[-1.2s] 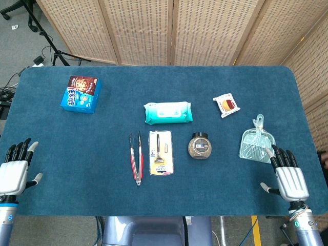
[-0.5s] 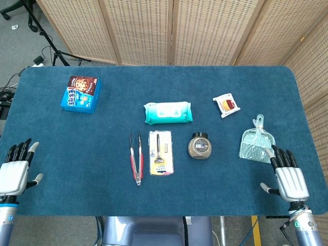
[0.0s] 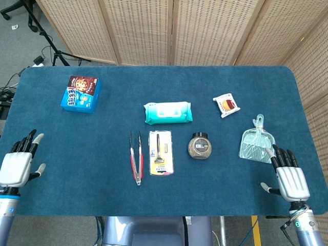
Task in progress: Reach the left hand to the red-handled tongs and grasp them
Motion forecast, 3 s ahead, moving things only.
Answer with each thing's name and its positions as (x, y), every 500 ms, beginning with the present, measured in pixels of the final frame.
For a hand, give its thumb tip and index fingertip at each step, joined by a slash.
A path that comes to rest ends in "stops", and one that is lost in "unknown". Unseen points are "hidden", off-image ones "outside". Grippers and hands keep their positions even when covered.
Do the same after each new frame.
left robot hand: (45, 165)/(43, 134) (73, 150)/(81, 126) (103, 154)/(118, 133) (120, 157)/(136, 139) (125, 158)/(140, 142) (131, 159)/(145, 143) (135, 159)/(149, 143)
right robot hand: (261, 183)/(266, 149) (263, 183)/(268, 148) (266, 182)/(273, 147) (270, 180)/(279, 145) (272, 179)/(282, 144) (273, 179)/(284, 144) (274, 179)/(285, 144)

